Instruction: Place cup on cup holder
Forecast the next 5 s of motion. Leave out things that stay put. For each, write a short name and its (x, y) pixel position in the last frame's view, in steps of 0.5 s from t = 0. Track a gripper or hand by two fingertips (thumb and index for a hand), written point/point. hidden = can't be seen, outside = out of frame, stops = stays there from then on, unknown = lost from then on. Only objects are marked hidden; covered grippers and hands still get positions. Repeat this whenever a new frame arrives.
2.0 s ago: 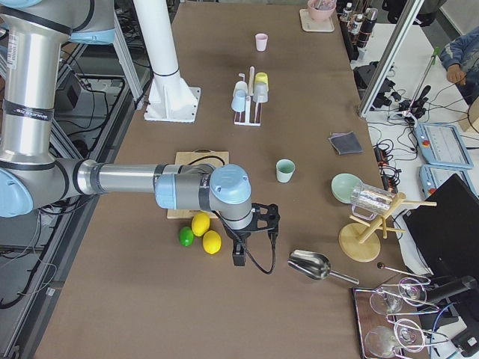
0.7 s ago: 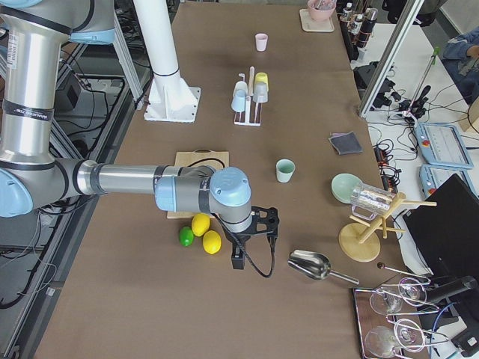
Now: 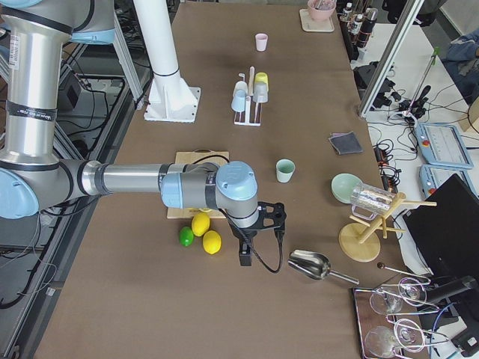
robot's left gripper: outside outside outside outside outside outside outside/(279, 4) (280, 11)/(278, 20) (282, 26)/(279, 34) (281, 37)/(279, 45) (277, 42)/(274, 50)
robot's right gripper: (250, 233)/(249, 261) (255, 228)/(256, 255) (263, 212)/(270, 235) (267, 192)/(277, 211) (270, 176)/(283, 191) (272, 160)/(287, 173) (284, 144)/(300, 155) (283, 142)/(299, 150) (283, 149)/(300, 156) (281, 156)/(299, 161) (278, 162)/(296, 167)

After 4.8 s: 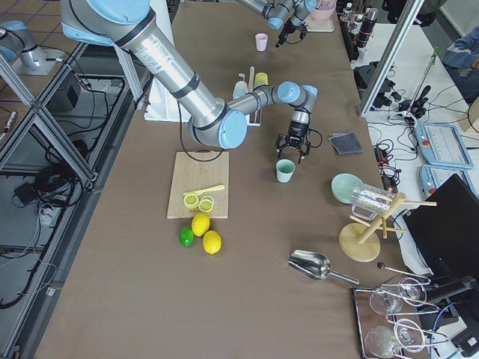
mint green cup: (285, 171) (285, 171) (285, 171) (285, 171) (284, 172) (286, 171) (291, 169) (291, 164) (289, 157) (286, 155) (282, 153)
pink cup: (261, 42) (261, 42) (261, 42) (261, 42) (261, 42) (261, 42) (261, 42) (261, 38) (261, 32) (270, 25) (280, 18)
human hand: (475, 62)/(478, 65) (475, 62)/(478, 66) (474, 62)/(478, 66) (474, 62)/(478, 67) (474, 62)/(478, 67) (474, 62)/(478, 67) (474, 62)/(478, 67) (474, 60)/(478, 65) (475, 58)/(478, 62) (474, 51)/(478, 56) (473, 44)/(477, 50)
robot's left gripper: (279, 40)/(276, 48) (275, 43)/(271, 51) (271, 43)/(268, 50) (267, 42)/(264, 50) (265, 43)/(263, 51) (264, 44)/(262, 51) (263, 43)/(261, 51) (262, 44)/(260, 50) (261, 37)/(260, 41) (269, 28)/(268, 32) (282, 21)/(278, 26)
robot's right gripper: (279, 159)/(297, 164) (277, 166)/(296, 171) (276, 173)/(294, 178) (273, 177)/(292, 182) (272, 180)/(291, 185) (275, 181)/(288, 184) (281, 179)/(296, 182) (282, 176)/(296, 179) (281, 166)/(296, 170) (278, 163)/(292, 167) (276, 159)/(291, 163)

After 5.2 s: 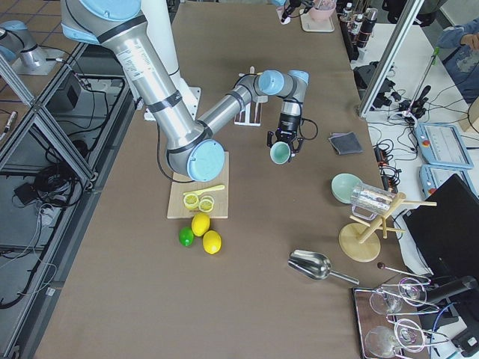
mint green cup: (281, 152) (283, 155) (284, 156) (282, 151) (281, 148) hidden hidden hidden (262, 93) stops
pink cup: (284, 15) (293, 16) (301, 18) (307, 20) (306, 23) (296, 27) (282, 33) (265, 41) (247, 49) (239, 55) (241, 59)
robot's left gripper: (288, 19)/(283, 24) (299, 18)/(292, 24) (307, 21)/(301, 28) (316, 25)/(310, 31) (314, 24)/(306, 28) (304, 31)/(295, 35) (292, 31)/(283, 34) (272, 39)/(263, 40) (256, 48)/(246, 48) (247, 56)/(237, 57) (250, 57)/(241, 58)
robot's right gripper: (273, 159)/(288, 162) (272, 154)/(287, 158) (278, 180)/(294, 184) (281, 172)/(295, 178) (272, 116)/(286, 121) (272, 81)/(287, 86) (271, 60)/(286, 65) (266, 51)/(279, 57) (271, 61)/(283, 68) (268, 67)/(280, 73) (266, 72)/(277, 77)

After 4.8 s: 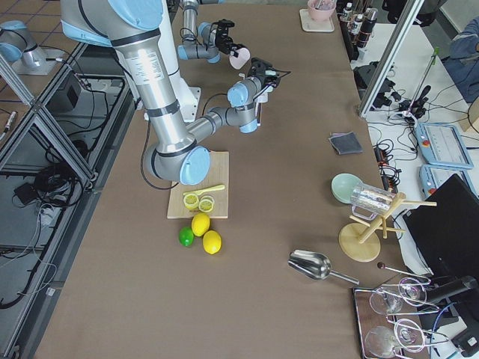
pink cup: (239, 58) (243, 60) (244, 63) (245, 66) (246, 69) (245, 73) (243, 76) (242, 78) hidden hidden hidden
robot's left gripper: (249, 57)/(239, 58) (252, 58)/(242, 60) (255, 63)/(246, 65) (255, 65)/(247, 68) (254, 68)/(246, 70) (255, 66)/(243, 71) (266, 47)/(253, 52) (293, 33)/(280, 40) (310, 32)/(299, 36) (315, 24)/(309, 31) (302, 11)/(299, 20)
robot's right gripper: (267, 70)/(278, 75) (264, 75)/(276, 80) (263, 78)/(274, 82) (262, 78)/(273, 83) (258, 76)/(274, 83) (258, 74)/(274, 81) (255, 68)/(271, 75) (244, 65)/(259, 73) (243, 79)/(257, 87) (257, 101)/(269, 112) (257, 135)/(265, 151)

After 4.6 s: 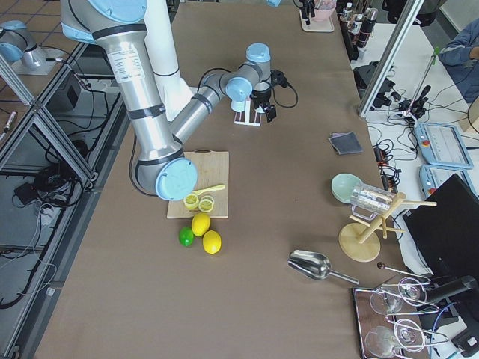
human hand: (476, 52)/(478, 56) (476, 52)/(478, 57) (477, 53)/(478, 57) (476, 55)/(478, 60) (474, 61)/(475, 67) (472, 68)/(473, 74) (470, 74)/(469, 82) (468, 80)/(466, 89) (466, 85)/(463, 94) stops
robot's left gripper: (313, 20)/(309, 27) (297, 8)/(295, 18) (280, 4)/(278, 13) (273, 4)/(272, 12) outside outside outside outside stops
robot's right gripper: (258, 110)/(269, 122) (259, 146)/(267, 162) (266, 199)/(264, 221) (260, 238)/(250, 262) (252, 242)/(244, 268) (245, 241)/(241, 268) (244, 244)/(239, 271) stops

